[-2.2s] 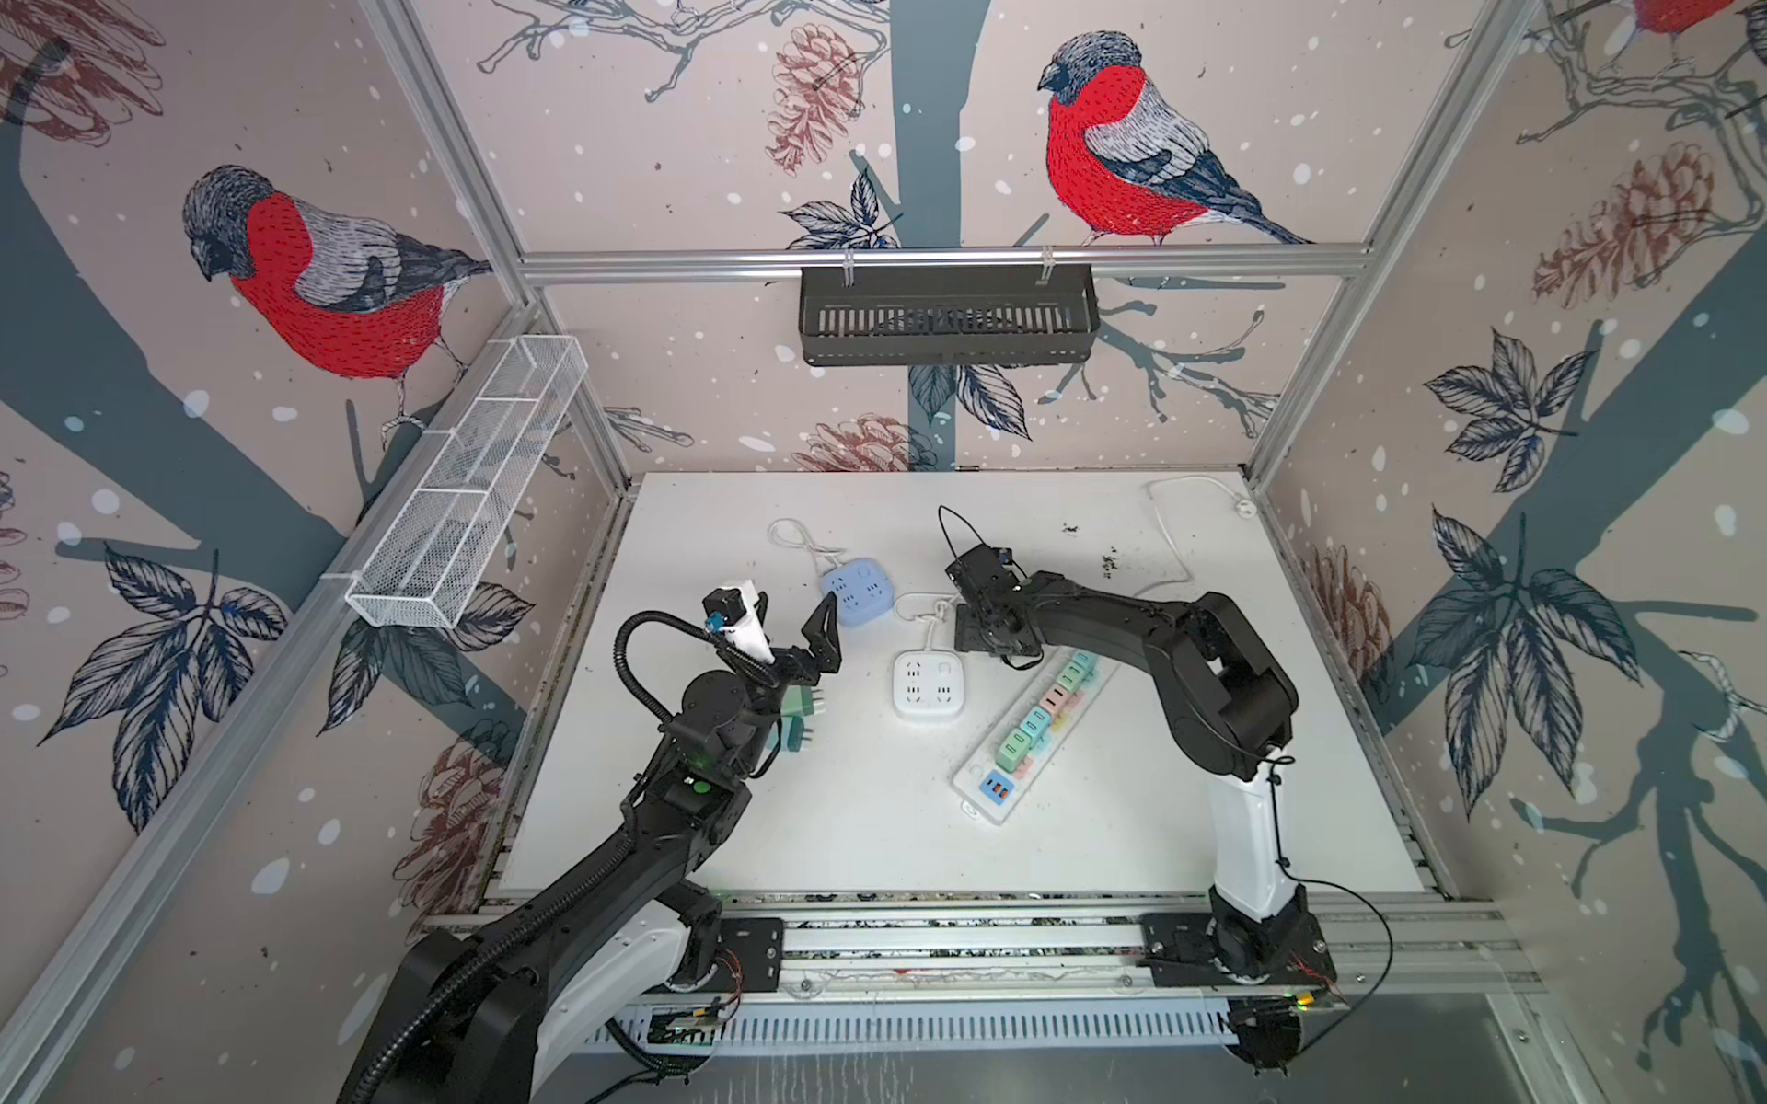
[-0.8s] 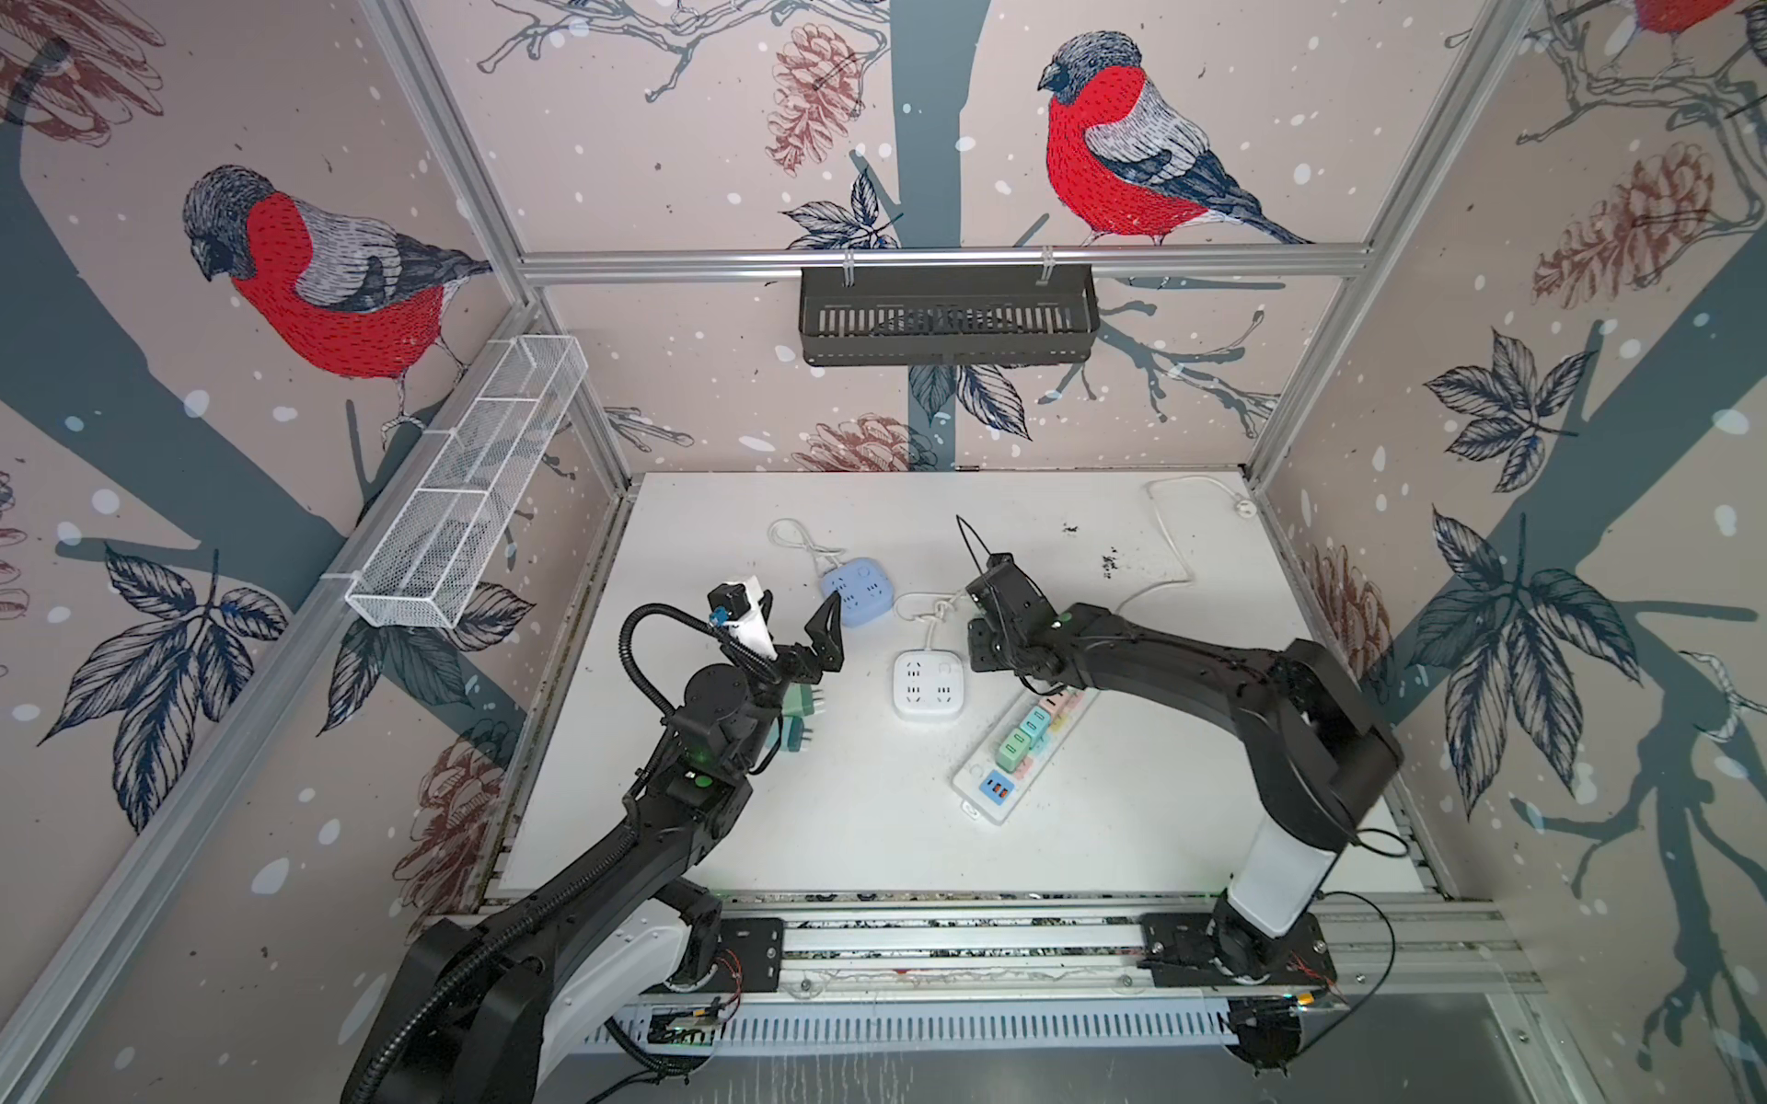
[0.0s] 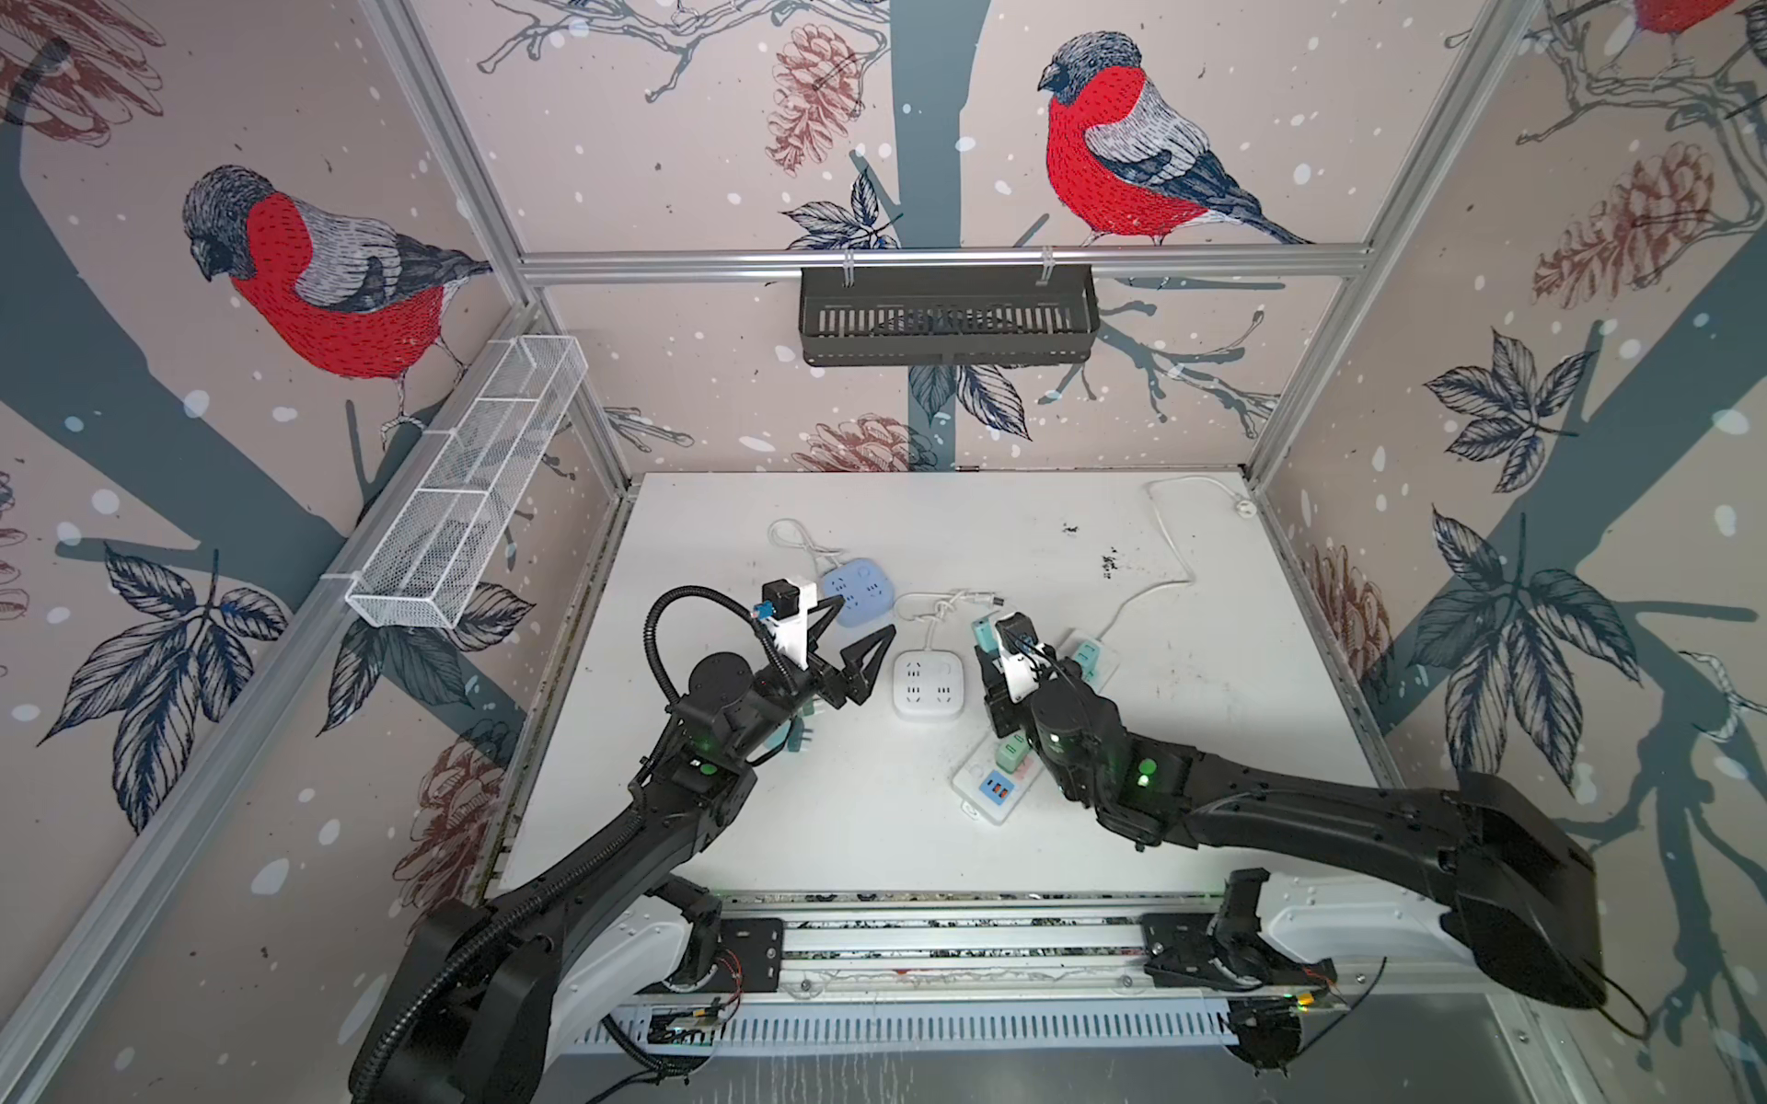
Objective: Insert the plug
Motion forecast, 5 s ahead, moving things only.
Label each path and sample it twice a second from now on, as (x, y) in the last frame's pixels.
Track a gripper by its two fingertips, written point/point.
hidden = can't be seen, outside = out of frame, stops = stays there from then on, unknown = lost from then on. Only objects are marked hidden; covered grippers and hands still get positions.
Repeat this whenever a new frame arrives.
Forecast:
teal plug adapter: (986, 638) (1022, 671) (1001, 684) (997, 681) (990, 675) (982, 671) (969, 663) (953, 654) hidden hidden (942, 679)
left gripper: (894, 627)/(842, 596) (922, 673)/(886, 624) (948, 704)/(921, 643) (981, 698)/(961, 644) (990, 690)/(969, 647) (993, 683)/(969, 651) (984, 673)/(962, 650) (961, 667)/(945, 647) (949, 686)/(936, 663) (946, 694)/(938, 667) (945, 700)/(939, 670)
right gripper: (977, 649)/(1002, 624) (1008, 684)/(1041, 657) (992, 700)/(1020, 668) (988, 699)/(1016, 664) (990, 697)/(1034, 655) (993, 696)/(1055, 646) (1051, 676)/(1130, 643) (1176, 635)/(1260, 651) (1217, 624)/(1283, 660) (1202, 627)/(1267, 663) (1189, 630)/(1253, 665)

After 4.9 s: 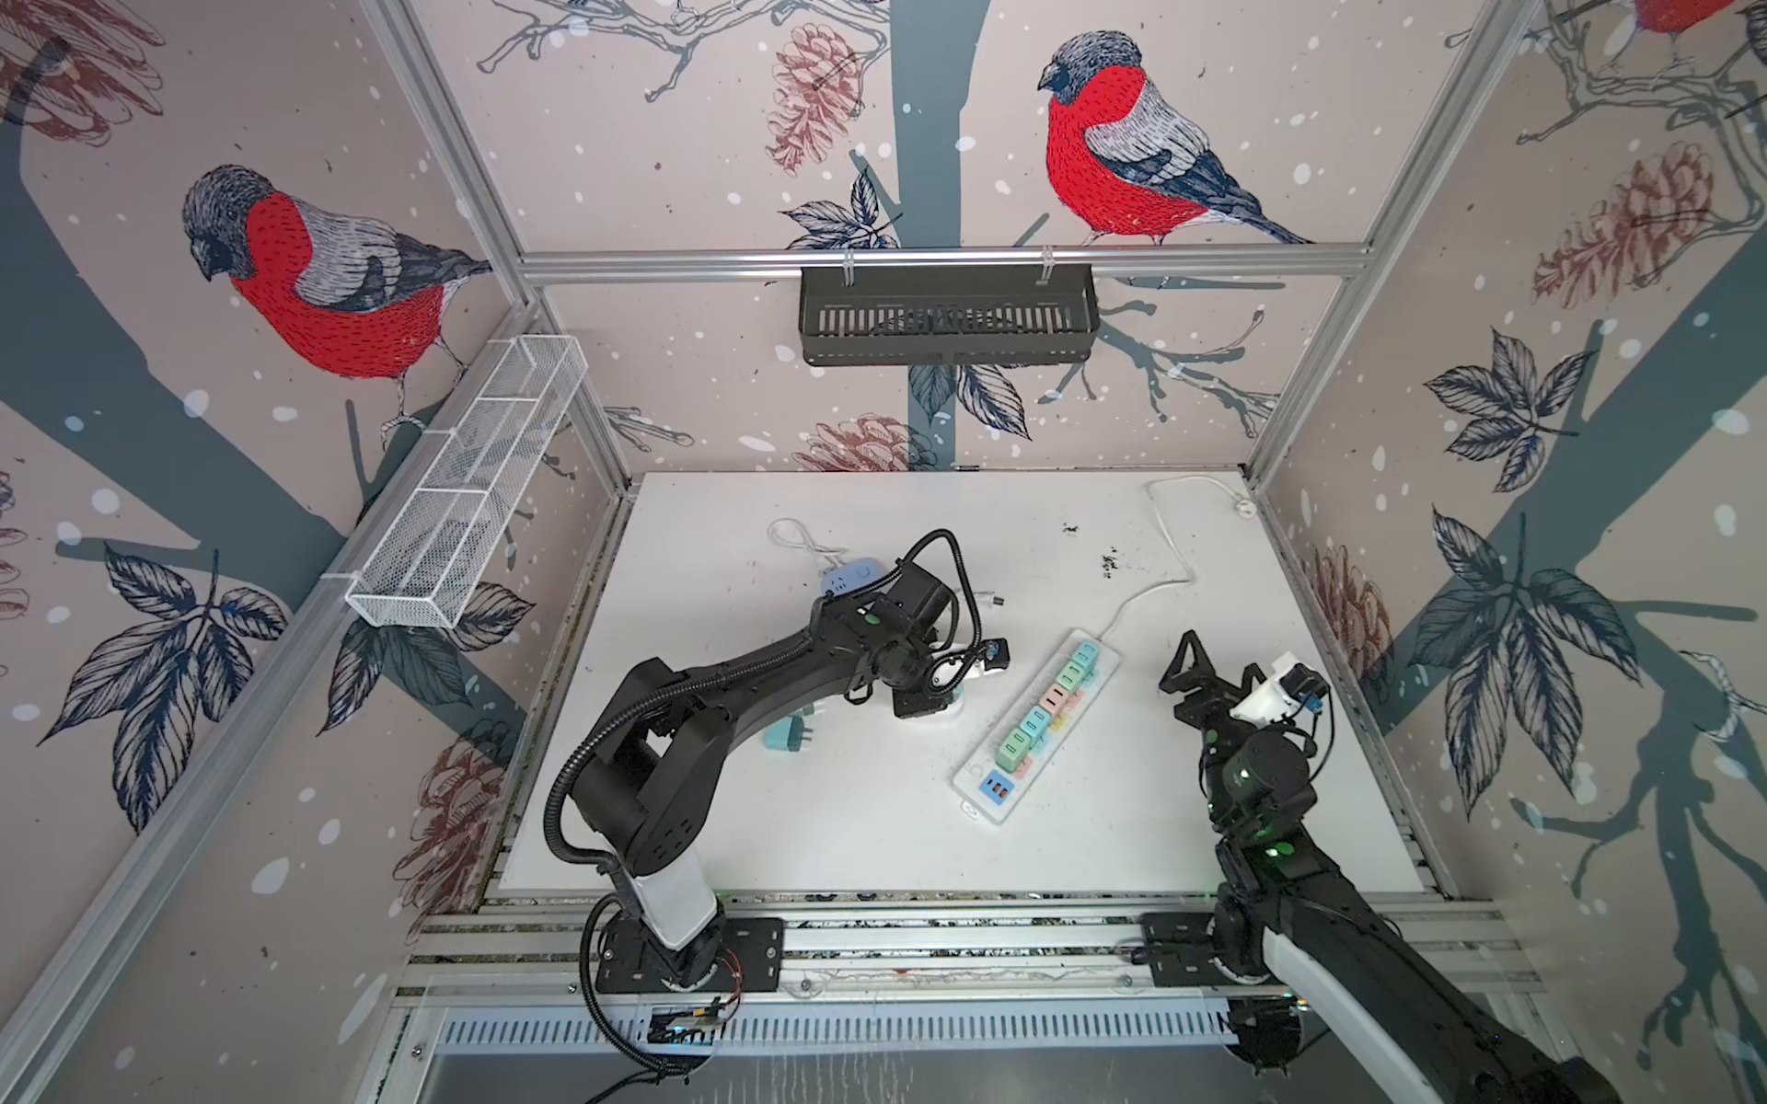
left gripper: (944, 701)/(939, 671) (947, 696)/(942, 668) (950, 692)/(945, 665) (955, 689)/(948, 663) (962, 686)/(954, 659) (971, 684)/(962, 657) (974, 687)/(963, 656) (969, 691)/(956, 645) (941, 663)/(920, 616) (872, 627)/(830, 606) (803, 590)/(739, 595)

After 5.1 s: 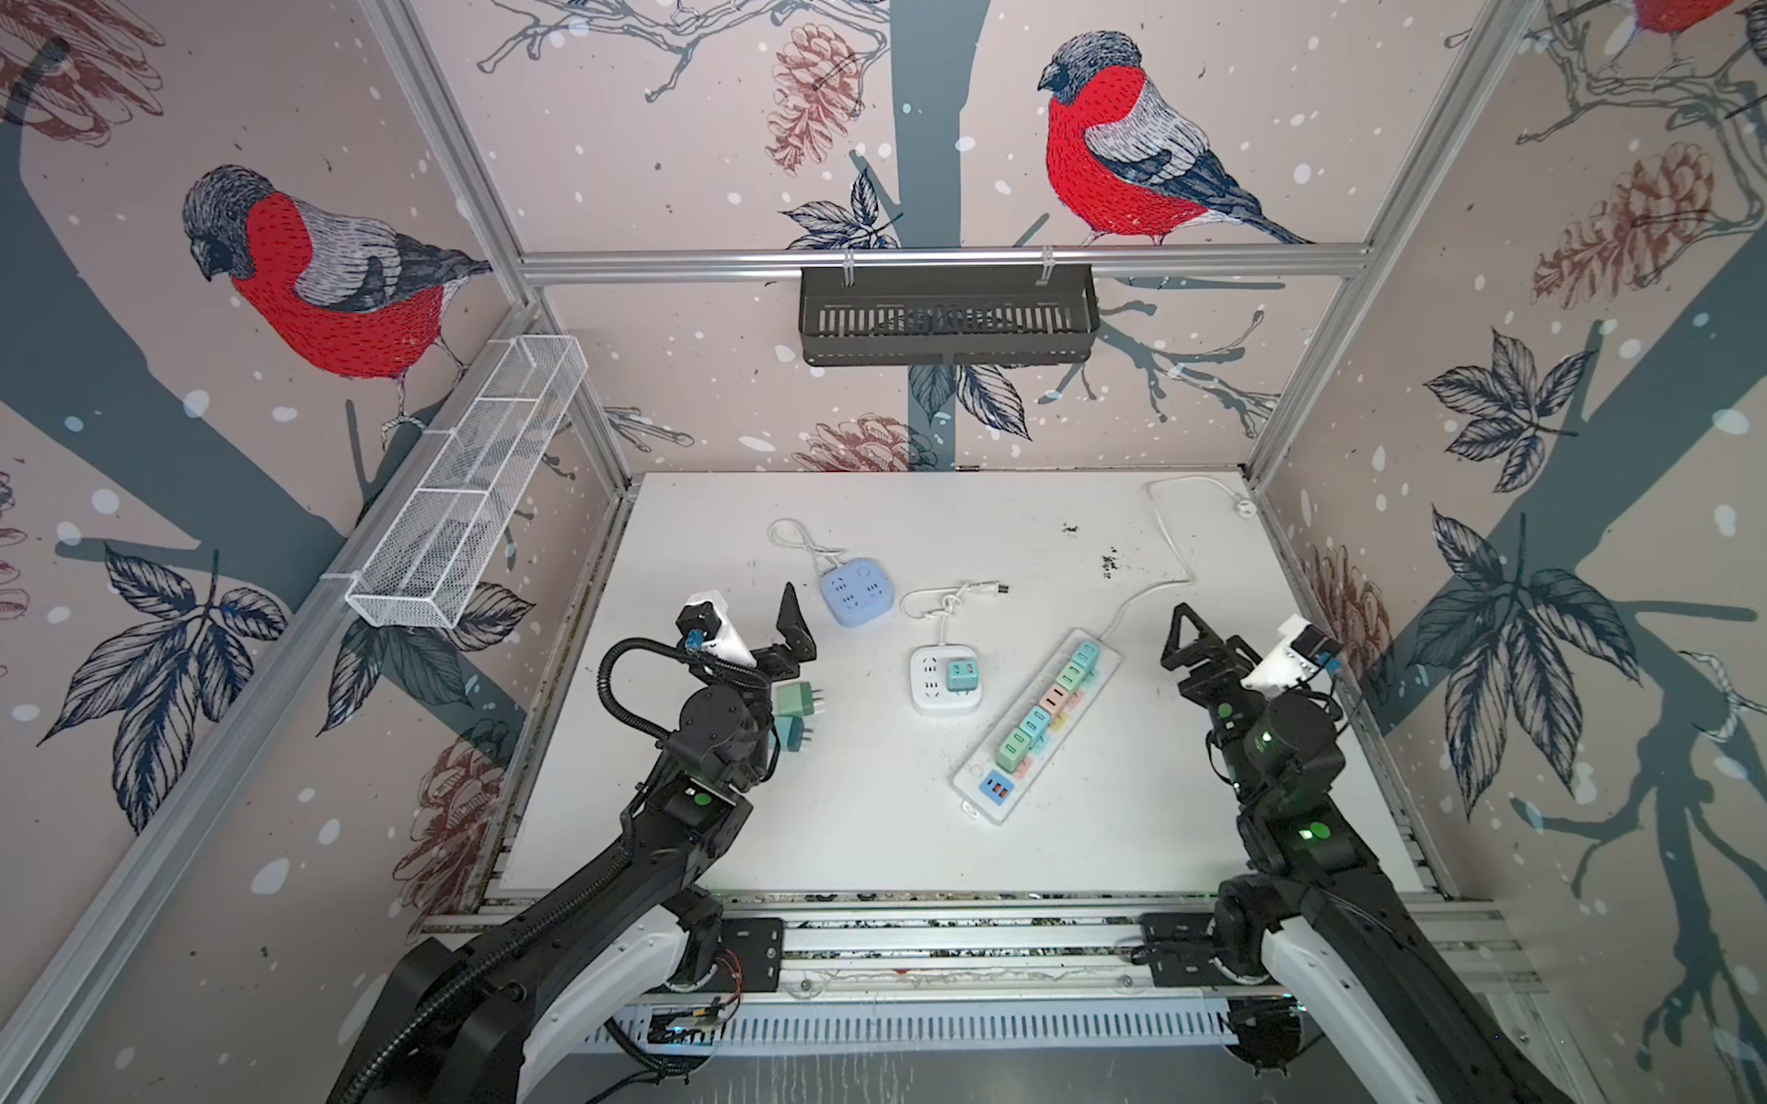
green plug adapter: (795, 701) (795, 701) (795, 701) (795, 701) (793, 699) (788, 692) (781, 682) (790, 657) (801, 656) (832, 666) (890, 659)
left gripper: (790, 582)/(721, 593) (743, 592)/(674, 616) (697, 602)/(628, 639) (681, 608)/(605, 648) (678, 610)/(599, 651) (678, 611)/(599, 652) (676, 613)/(599, 654) (675, 613)/(597, 654) (679, 613)/(601, 653) (704, 606)/(628, 635) (769, 604)/(701, 609)
right gripper: (1179, 604)/(1240, 640) (1018, 642)/(1062, 673) (858, 680)/(883, 706) (821, 700)/(846, 728) (808, 692)/(823, 725) (795, 677)/(802, 713) (787, 665)/(790, 701) (796, 640)/(789, 675) (807, 640)/(799, 673) (834, 659)/(838, 670) (880, 668)/(904, 645)

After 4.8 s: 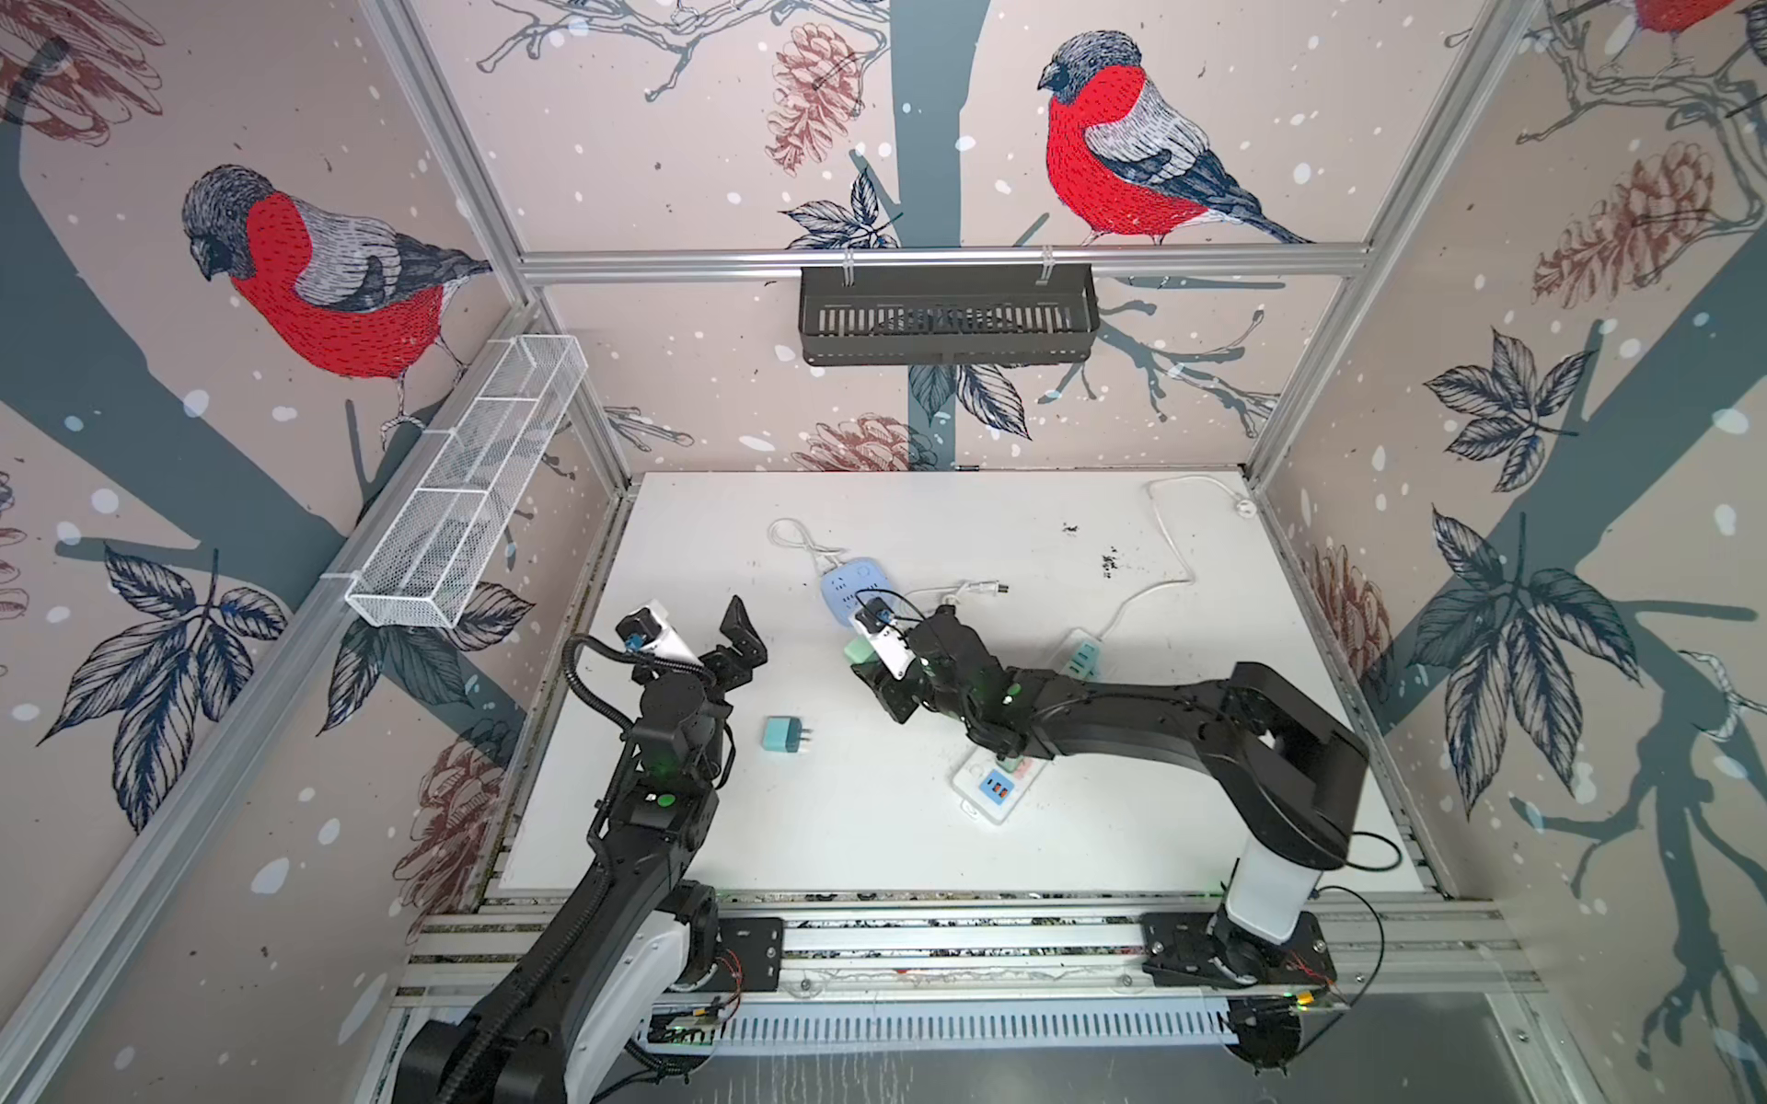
green plug adapter: (867, 662) (924, 654) (982, 646) (1001, 655) (995, 671) (986, 673) (994, 679) (983, 673) (983, 673) (933, 671) hidden
left gripper: (737, 596)/(663, 610) (818, 617)/(759, 608) (898, 638)/(856, 605) (952, 658)/(921, 614) (982, 674)/(957, 628) (988, 679)/(966, 635) (991, 693)/(975, 646) (991, 693)/(977, 657) (994, 684)/(980, 662) (947, 682)/(928, 657) (925, 657)/(908, 638)
right gripper: (859, 671)/(881, 649) (913, 665)/(939, 641) (967, 659)/(998, 633) (986, 670)/(1018, 639) (982, 688)/(1010, 652) (975, 693)/(997, 657) (986, 698)/(1008, 662) (975, 696)/(999, 660) (975, 696)/(999, 660) (988, 696)/(1060, 646) (1132, 624)/(1223, 635)

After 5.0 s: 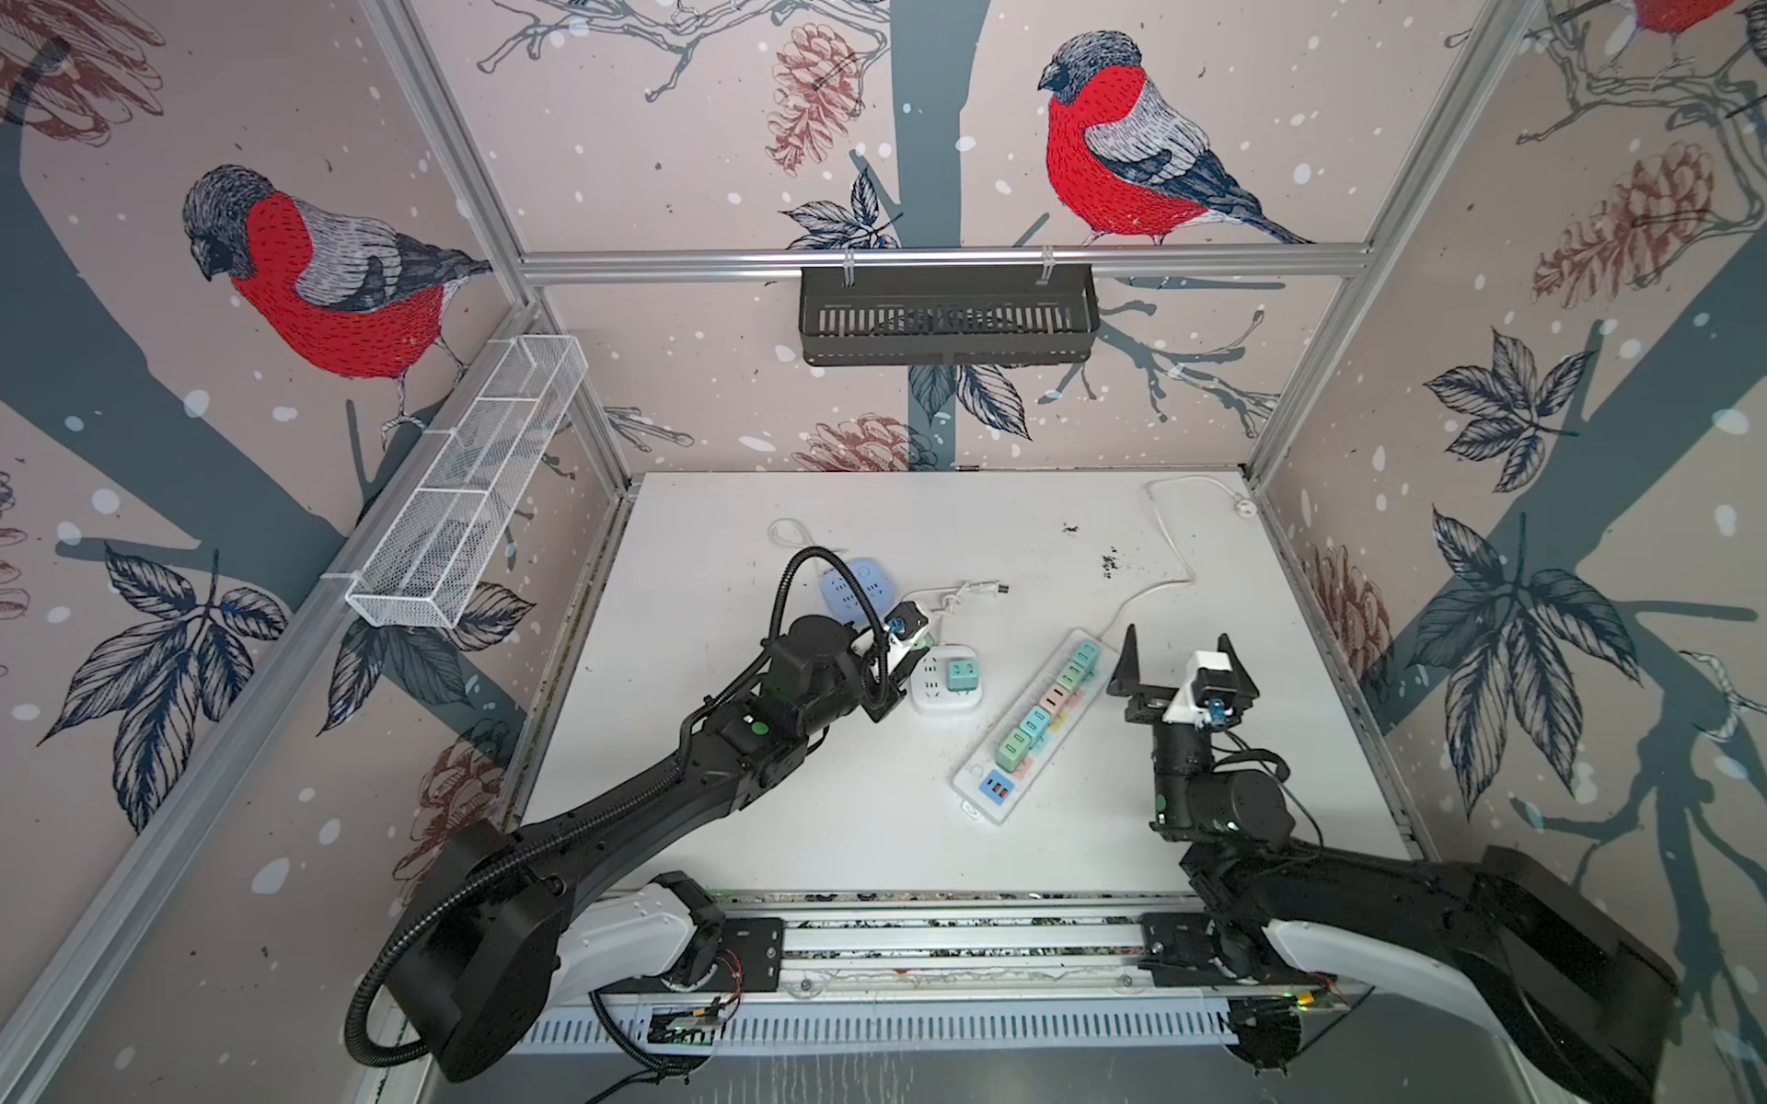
left gripper: (925, 657)/(908, 638) (928, 649)/(914, 629) (931, 621)/(917, 599) (906, 690)/(900, 662) (933, 684)/(928, 657) (933, 690)/(928, 662) (936, 684)/(931, 657) (939, 684)/(933, 657) (944, 684)/(939, 657) (955, 679)/(947, 651) (985, 670)/(963, 633)
right gripper: (1132, 624)/(1223, 635) (1262, 621)/(1322, 665) (1215, 624)/(1276, 654) (1207, 621)/(1270, 649) (1207, 621)/(1270, 646) (1204, 621)/(1267, 643) stops

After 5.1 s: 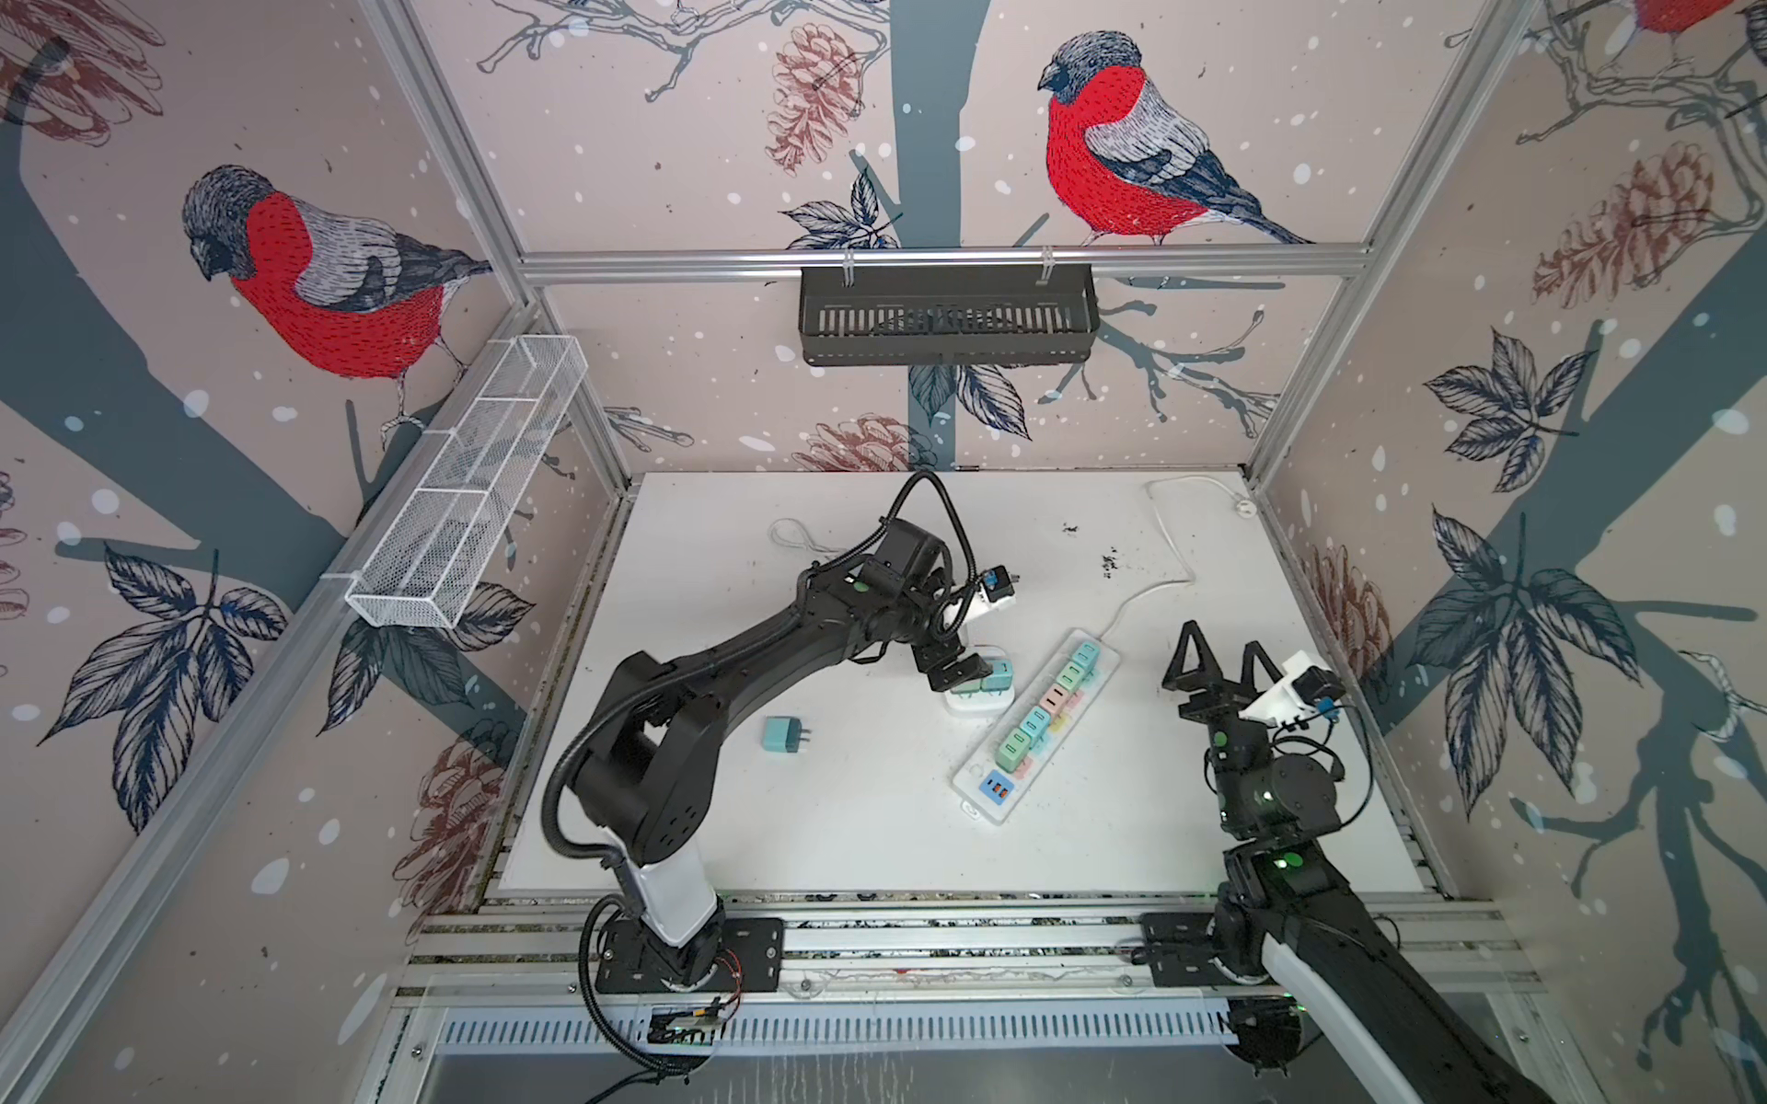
blue square socket: hidden (856, 591) (856, 591) (857, 593) (857, 611) (857, 645) (859, 660) stops
left gripper: (991, 668)/(966, 629) (930, 572)/(890, 552) (885, 561)/(844, 552) (877, 570)/(848, 561) (873, 594)/(853, 588) (871, 628)/(852, 624) (850, 631)/(817, 629) (807, 609)/(751, 609) (739, 597)/(671, 613) (698, 601)/(623, 633) (674, 615)/(599, 654)
right gripper: (1190, 621)/(1254, 640) (1190, 621)/(1254, 640) (1190, 621)/(1254, 640) (1190, 621)/(1254, 640) (1190, 621)/(1254, 640) (1190, 621)/(1254, 640) (1162, 630)/(1225, 637) (1109, 645)/(1170, 631) (949, 710)/(999, 653) (813, 728)/(846, 683) (784, 742)/(803, 707)

